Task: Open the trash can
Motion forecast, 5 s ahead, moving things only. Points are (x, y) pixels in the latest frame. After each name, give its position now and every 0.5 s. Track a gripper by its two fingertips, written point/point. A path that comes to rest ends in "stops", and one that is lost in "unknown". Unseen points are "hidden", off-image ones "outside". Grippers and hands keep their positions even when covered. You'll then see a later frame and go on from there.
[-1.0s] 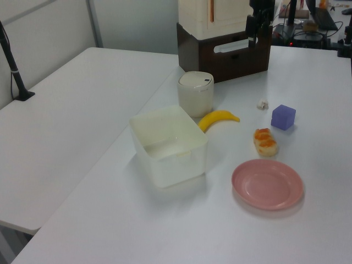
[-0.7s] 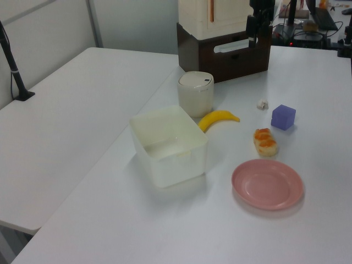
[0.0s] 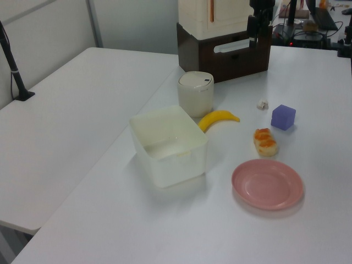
gripper: (263, 36)/(253, 46) (265, 37)/(256, 47) (265, 37)/(256, 48) (264, 37)/(256, 48) (263, 36)/(254, 46) (259, 38)/(252, 47) (223, 49)/(222, 49) (213, 56)/(213, 56) (208, 65)/(208, 65) (208, 73)/(208, 73) (208, 77)/(207, 77)

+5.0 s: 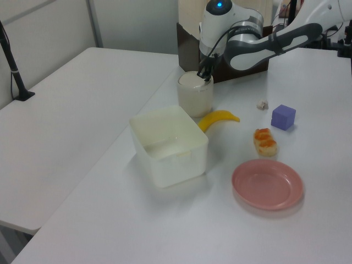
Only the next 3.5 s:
gripper: (208, 77)/(207, 77) (207, 54)/(207, 54) (226, 37)/(226, 37) (246, 53)/(246, 53) (256, 52)/(252, 55) (261, 43)/(250, 51) (262, 40)/(252, 50) (263, 39)/(253, 49)

